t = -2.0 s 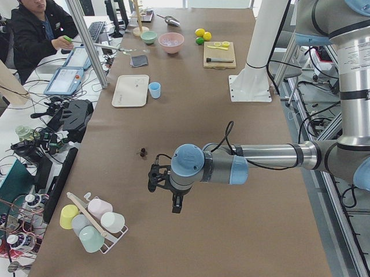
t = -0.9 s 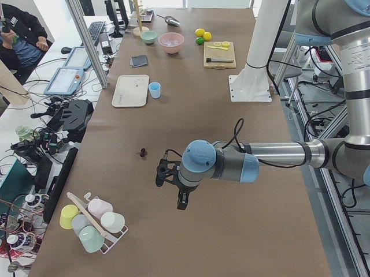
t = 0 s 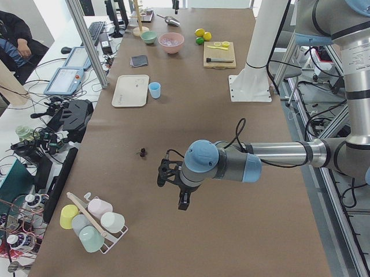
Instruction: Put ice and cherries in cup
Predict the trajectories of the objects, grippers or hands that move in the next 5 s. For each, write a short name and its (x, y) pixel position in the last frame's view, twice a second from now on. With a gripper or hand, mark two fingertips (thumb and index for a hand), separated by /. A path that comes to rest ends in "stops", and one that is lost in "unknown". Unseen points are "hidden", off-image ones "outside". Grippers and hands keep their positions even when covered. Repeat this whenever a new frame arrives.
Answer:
clear ice cube: (170, 43) (170, 43) (170, 43) (170, 43) (170, 43) (169, 43) (168, 43) (166, 43) (162, 52) (157, 65) (153, 78)
hand on the right: (20, 54)/(25, 56) (23, 55)/(28, 58) (25, 55)/(30, 59) (27, 56)/(32, 60) (29, 57)/(34, 61) stops
robot's right gripper: (174, 14)/(172, 9) (171, 26)/(168, 21) (169, 35)/(167, 29) (168, 39)/(166, 34) (168, 43)/(166, 38) (169, 44)/(167, 41) (168, 43)/(167, 42) (164, 41)/(164, 39) (156, 61)/(157, 59) (150, 74)/(152, 72) (151, 79)/(153, 77)

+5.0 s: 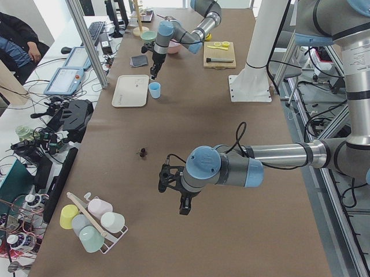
clear ice cube: hidden (176, 43) (176, 43) (176, 43) (176, 43) (176, 43) (174, 43) (169, 47) (160, 63) (158, 70) (157, 76)
robot's right gripper: (151, 79)/(153, 77) (150, 78)/(153, 74) (156, 68)/(159, 63) (166, 49)/(166, 44) (175, 44)/(173, 38) (176, 45)/(173, 40) (173, 44)/(172, 42) (167, 44)/(166, 43) (158, 63)/(159, 61) (156, 76)/(157, 75) (156, 81)/(157, 79)

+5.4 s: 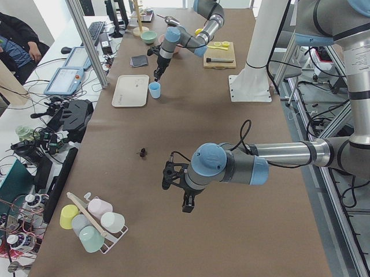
robot's right gripper: (154, 81)/(156, 79) (154, 82)/(155, 80) (153, 82)/(156, 80) (154, 81)/(159, 76) (158, 64)/(159, 59) (159, 43)/(159, 38) (162, 38)/(161, 33) (164, 40)/(163, 35) (165, 44)/(164, 39) (165, 44)/(164, 42) (162, 39)/(161, 37)

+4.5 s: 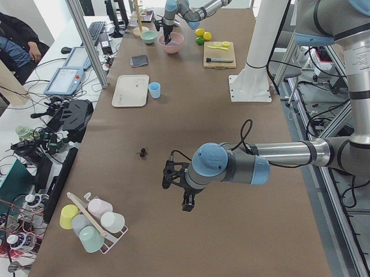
clear ice cube: (166, 43) (164, 38) (161, 48) (159, 67) (157, 74) (155, 78) hidden hidden hidden hidden hidden
robot's left gripper: (184, 205)/(188, 181) (184, 204)/(188, 182) (184, 205)/(188, 181) (184, 205)/(188, 182) (185, 206)/(188, 183) (185, 206)/(188, 183) (185, 206)/(188, 183) (174, 197)/(178, 175) (148, 179)/(152, 161) (128, 151)/(132, 135) (132, 140)/(136, 125)
robot's right gripper: (165, 44)/(164, 42) (162, 39)/(161, 37) (160, 43)/(160, 41) (158, 67)/(159, 65) (154, 77)/(155, 75) (153, 79)/(155, 76) (156, 77)/(159, 72) (164, 52)/(166, 46) (170, 28)/(169, 22) (173, 7)/(172, 3) (179, 2)/outside

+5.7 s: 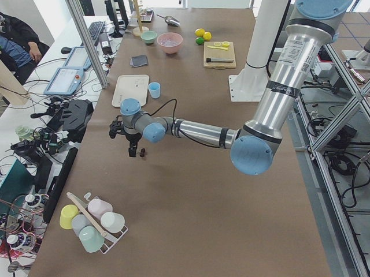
dark red cherries: (143, 152) (143, 152) (143, 152) (143, 152) (143, 152) (143, 149) (147, 127) (151, 105) (154, 87) hidden hidden
robot's left gripper: (134, 157)/(137, 143) (139, 157)/(143, 144) (137, 157)/(141, 144) (135, 156)/(140, 144) (139, 158)/(143, 146) (140, 156)/(142, 150) (135, 141)/(136, 136) (140, 106)/(141, 102) (153, 86)/(153, 83) (155, 84)/(155, 81) (156, 87)/(155, 78)

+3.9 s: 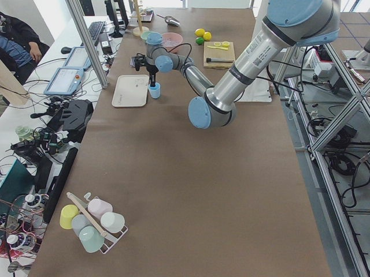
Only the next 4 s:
robot's left gripper: (152, 88)/(152, 84) (155, 84)/(155, 81) (156, 87)/(155, 79) (155, 93)/(153, 82) (147, 122)/(147, 107) (159, 162)/(162, 142) (176, 212)/(180, 189) (165, 214)/(168, 191) (153, 208)/(158, 186)

